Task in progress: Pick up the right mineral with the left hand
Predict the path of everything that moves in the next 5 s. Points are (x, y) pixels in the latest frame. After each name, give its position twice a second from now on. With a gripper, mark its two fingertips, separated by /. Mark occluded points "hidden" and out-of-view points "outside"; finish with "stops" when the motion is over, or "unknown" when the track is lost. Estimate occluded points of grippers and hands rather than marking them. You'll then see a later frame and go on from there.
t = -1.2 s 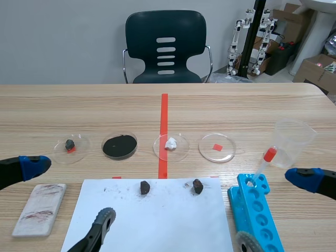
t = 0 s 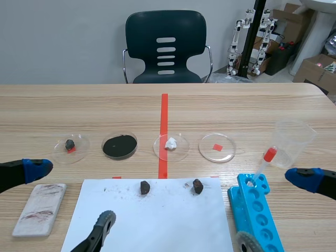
robot's left gripper: (45, 167)/(101, 208) (90, 149)/(140, 179) (124, 160)/(167, 183) (158, 149)/(199, 168) (184, 159)/(224, 179) (188, 163)/(227, 181) (182, 171)/(218, 189) (187, 174)/(211, 187) (190, 178)/(205, 186) (194, 181)/(200, 184) (194, 177)/(200, 180)

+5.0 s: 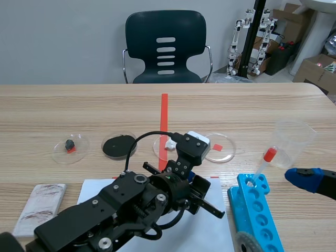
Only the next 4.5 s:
dark brown mineral: hidden (163, 160) (118, 163) (85, 181) (68, 202) (69, 196) stops
robot's left gripper: (194, 177)/(200, 180) (163, 155)/(169, 158) (109, 150)/(116, 154) (76, 176)/(85, 182) (68, 193)/(77, 202) (69, 184)/(78, 193) stops

